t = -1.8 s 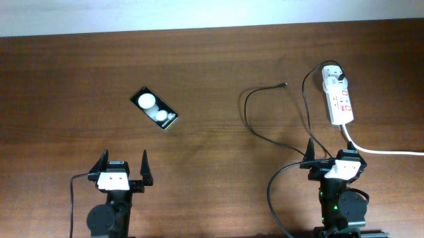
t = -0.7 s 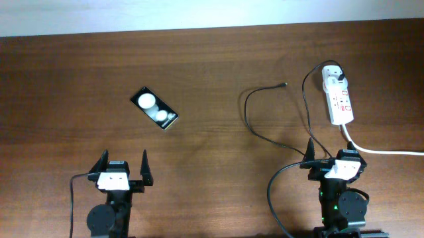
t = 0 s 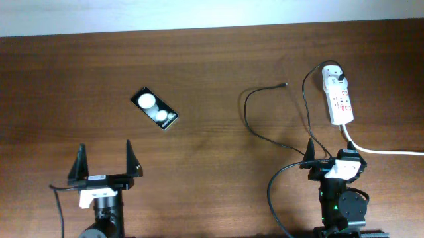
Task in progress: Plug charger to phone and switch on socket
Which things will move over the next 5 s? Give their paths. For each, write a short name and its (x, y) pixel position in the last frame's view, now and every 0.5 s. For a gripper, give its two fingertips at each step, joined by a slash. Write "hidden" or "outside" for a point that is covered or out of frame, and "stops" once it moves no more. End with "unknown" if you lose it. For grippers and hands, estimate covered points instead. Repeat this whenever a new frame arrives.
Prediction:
black smartphone: (154, 108) (154, 108) (154, 108) (154, 108) (154, 108) (156, 108) (159, 110) stops
robot's left gripper: (84, 144)/(127, 140) (72, 87)/(116, 85) (127, 83)/(160, 84) (145, 107)/(172, 94) (143, 115)/(166, 99) (145, 113)/(164, 99) (148, 119)/(170, 109) (153, 119)/(181, 114) (154, 118)/(179, 111) (154, 115)/(177, 108) (154, 118)/(174, 114)

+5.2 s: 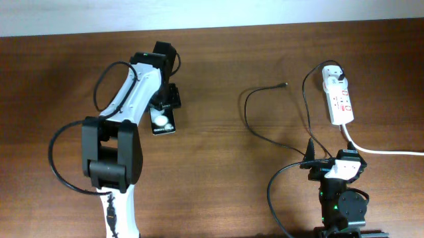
black smartphone: (160, 108) (146, 110) (158, 130) (193, 140) (195, 134) (197, 128) (197, 124) (197, 124) (197, 124) (205, 125) (211, 126)
robot's left gripper: (151, 111)/(172, 107) (124, 110)/(151, 104) (149, 137)/(173, 131) (188, 141)/(207, 133) (195, 132)/(210, 119) (192, 129)/(207, 113) (192, 129)/(207, 113) (192, 129)/(207, 113) (192, 129)/(207, 113) (189, 136)/(209, 113) (139, 174)/(163, 156)
robot's right gripper: (312, 140)/(348, 143) (312, 140)/(348, 143) (311, 140)/(348, 143) (312, 140)/(348, 143) (261, 178)/(267, 169) (267, 161)/(278, 156) (226, 150)/(248, 145) (203, 138)/(221, 137) (200, 128)/(207, 129) (202, 133)/(203, 133) (218, 130)/(218, 130)

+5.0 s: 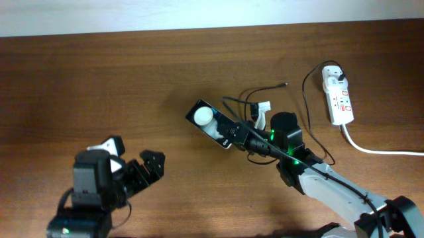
black smartphone: (213, 124) (193, 155) (184, 157) (180, 156) (178, 154) (185, 147) (194, 144) (193, 143) (192, 146) stops
black charger cable: (295, 118) (295, 118) (295, 118) (295, 118) (295, 118) (295, 118) (296, 118) (298, 120) (301, 129) (301, 129) (305, 132)
robot's left gripper: (136, 171)/(162, 154) (172, 166)/(173, 145) (176, 158)/(176, 147) (174, 155)/(174, 149) (171, 152)/(171, 151) (192, 146)/(192, 146) (195, 142)/(195, 142) (193, 142)/(193, 141) (192, 145)/(192, 144) stops
robot's right gripper: (219, 128)/(219, 129) (196, 157)/(196, 157) (188, 158)/(188, 158) (182, 158)/(182, 159) (182, 155)/(183, 161) (243, 133)/(249, 137) (268, 80)/(282, 88) (270, 86)/(271, 87) (240, 118)/(252, 118) (236, 119)/(254, 117) (250, 126)/(251, 125)

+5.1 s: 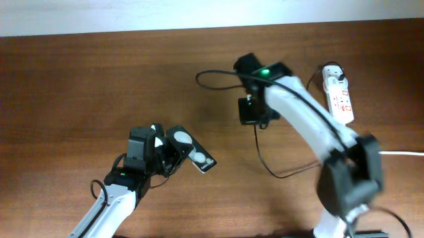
black smartphone: (191, 149) (191, 142) (191, 136) (190, 134) (190, 134) (189, 134) (190, 134) (191, 136) (190, 136) (190, 136) (206, 130)
black charger cable: (306, 132) (299, 142) (292, 152) (288, 156) (286, 157) (285, 157) (284, 157) (283, 157) (282, 157) (281, 157) (284, 155)
robot's left gripper: (191, 148)/(191, 147) (208, 131)/(208, 130) (190, 131)/(190, 131) (191, 132)/(191, 132) (191, 132)/(191, 132) (191, 132)/(191, 132) (191, 132)/(191, 132) (191, 133)/(191, 133) (192, 135)/(192, 135) (191, 136)/(191, 136) (211, 137)/(211, 137)
robot's right gripper: (254, 121)/(254, 121) (251, 170)/(252, 170) (220, 191)/(220, 191) (216, 183)/(216, 183) (212, 182)/(212, 182) (210, 182)/(211, 182) (211, 182)/(211, 182) (208, 181)/(210, 180) (206, 182)/(207, 182) (203, 182)/(203, 182) (230, 193)/(243, 184)

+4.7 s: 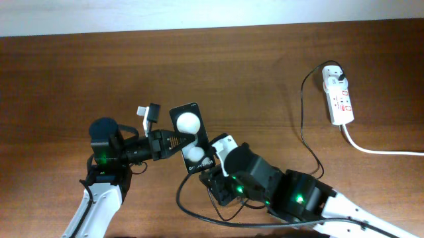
black smartphone: (193, 138) (215, 125) (227, 121) stops
black charger cable: (281, 157) (286, 153) stops
robot's left gripper: (193, 138)/(193, 138) (217, 131)/(218, 131) (230, 116)/(231, 116) (225, 121)/(227, 120) (219, 120)/(234, 115) (213, 121)/(235, 114) (186, 126)/(207, 113) (128, 141)/(160, 132) (104, 177)/(143, 169) (94, 190)/(135, 182) (84, 214)/(127, 208)
robot's right gripper: (201, 178)/(209, 172) (255, 199)/(268, 190) (259, 207)/(280, 193) (257, 213)/(286, 193) (257, 213)/(287, 193) (257, 213)/(287, 193) (257, 213)/(287, 193) (257, 213)/(287, 193) (257, 213)/(287, 193) (257, 213)/(286, 193) (243, 198)/(268, 180)

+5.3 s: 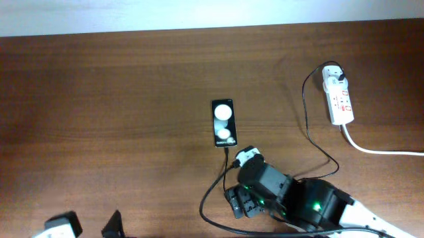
robot's left gripper: (76, 224)/(118, 212) outside/(114, 237) outside outside outside outside outside outside outside (53, 199)/(94, 183) (98, 159)/(130, 147)
robot's right gripper: (227, 196)/(253, 181) (218, 196)/(248, 179) (235, 188)/(242, 184) (323, 153)/(323, 153) (365, 94)/(365, 94) (355, 89)/(356, 89) (352, 90)/(352, 90) (344, 96)/(344, 96) (368, 103)/(368, 103) (352, 113)/(352, 113) (370, 154)/(370, 155)

